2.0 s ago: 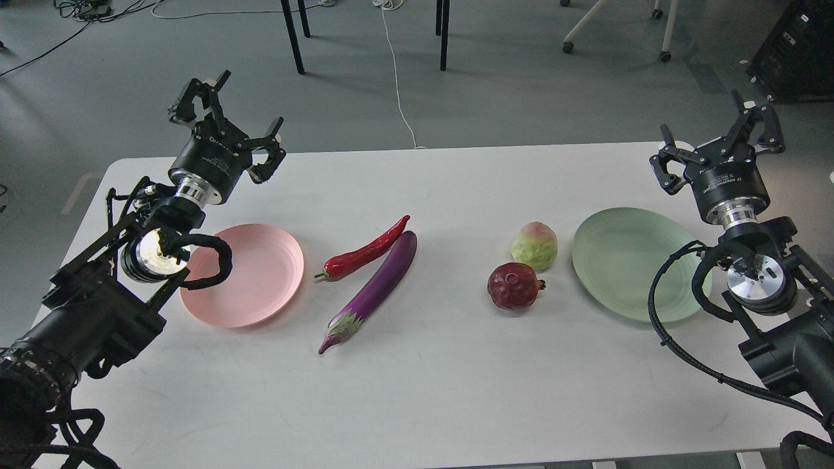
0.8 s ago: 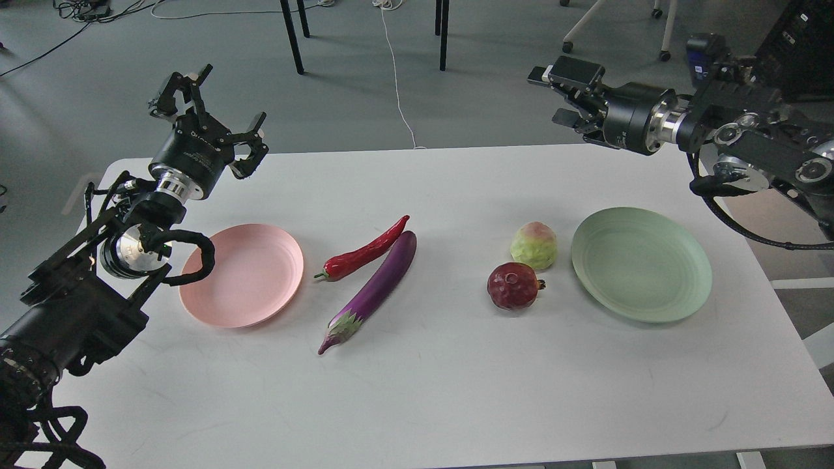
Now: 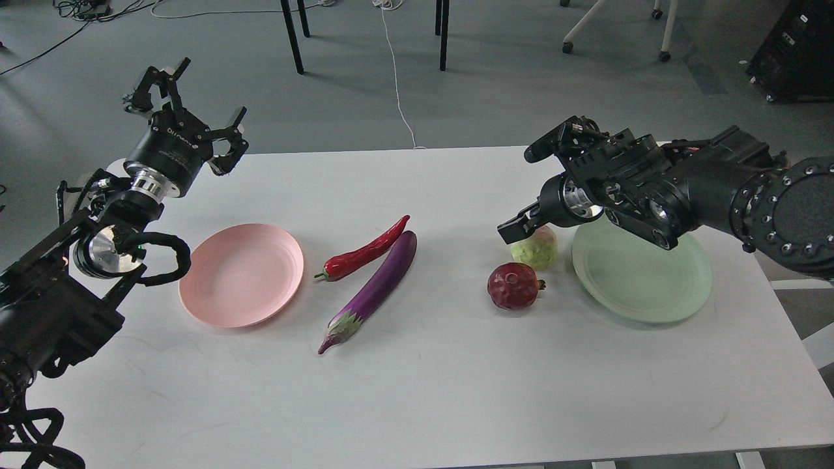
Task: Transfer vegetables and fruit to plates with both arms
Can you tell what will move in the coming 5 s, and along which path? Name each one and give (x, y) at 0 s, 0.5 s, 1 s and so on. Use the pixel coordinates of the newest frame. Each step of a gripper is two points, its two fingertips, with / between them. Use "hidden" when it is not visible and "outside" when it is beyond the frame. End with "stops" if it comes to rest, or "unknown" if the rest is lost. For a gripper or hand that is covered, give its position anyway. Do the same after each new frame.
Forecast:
green-pink peach: (534, 246) (535, 244) (557, 215) (615, 228) (670, 240) (666, 246) (666, 246) hidden hidden (666, 246) (666, 245)
dark red pomegranate: (513, 287) (513, 287) (513, 287) (513, 287) (513, 287) (513, 287) (514, 287) (517, 288) (519, 284) (577, 248) (624, 253)
robot's left gripper: (185, 63)/(239, 106) (179, 64)/(233, 107) (170, 62)/(225, 105) (171, 64)/(225, 107) (172, 65)/(226, 108) (171, 66)/(225, 108) (163, 64)/(218, 107) (136, 67)/(193, 111) stops
robot's right gripper: (502, 227)/(539, 202) (517, 251)/(548, 231) (544, 201)/(570, 187) (658, 230)/(691, 221) (647, 240)/(690, 227) (624, 204)/(669, 191) (479, 246)/(512, 216) (490, 282)/(515, 244) (507, 299)/(527, 270) (546, 238)/(566, 216) (625, 262)/(655, 235)

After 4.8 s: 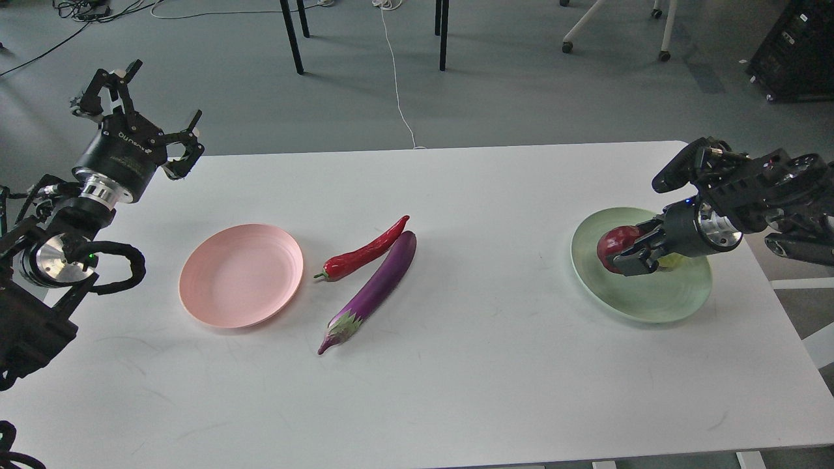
purple eggplant: (374, 290) (374, 290) (374, 290) (374, 290) (374, 290) (374, 290) (380, 285) (293, 260) (224, 265) (220, 277) (220, 279)
robot's left gripper: (135, 64)/(193, 108) (141, 65)/(198, 109) (183, 34)/(226, 88) (362, 77)/(341, 110) (425, 259)/(394, 224) (394, 293)/(371, 261) (385, 297)/(379, 289) (309, 243)/(301, 234) (232, 277)/(202, 254) (262, 243)/(230, 218) (376, 224)/(347, 197)
robot's right gripper: (615, 259)/(639, 237) (615, 267)/(649, 238) (548, 130)/(584, 136) outside/(700, 38) (795, 66)/(731, 114) (808, 68)/(739, 115) (804, 68)/(735, 116) (808, 67)/(738, 115) (804, 67)/(735, 115) (801, 71)/(732, 118) (809, 69)/(740, 116)

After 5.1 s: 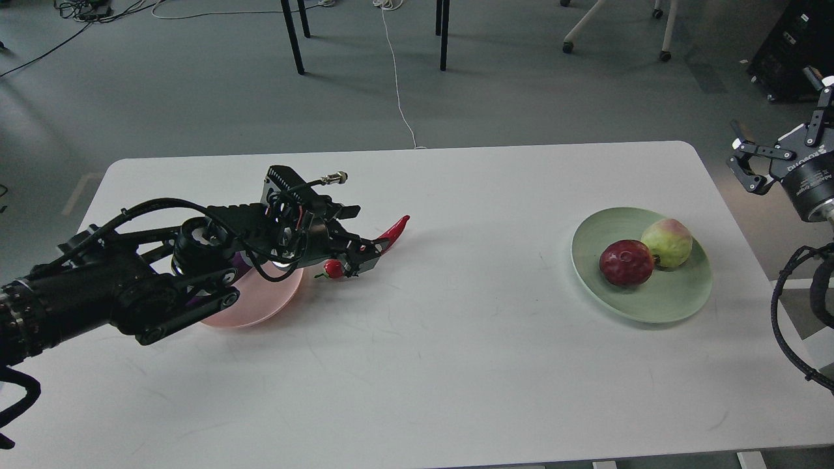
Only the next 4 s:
red chili pepper: (365, 253) (364, 253) (363, 254) (362, 254) (363, 228) (303, 233) (285, 258) (267, 281) (267, 281)
robot's left gripper: (385, 242)/(358, 215) (370, 264)/(355, 245) (365, 265)/(354, 251) (362, 272)/(356, 265) (359, 244)/(355, 238) (260, 280)/(243, 259) (268, 289)/(237, 251) (321, 81)/(298, 112) (257, 38)/(291, 91)
robot's right gripper: (811, 69)/(741, 117) (812, 69)/(742, 117) (811, 69)/(742, 117) (812, 70)/(742, 117) (813, 69)/(743, 117) (815, 66)/(745, 114) (833, 56)/(759, 105) outside/(800, 79) outside/(759, 84)

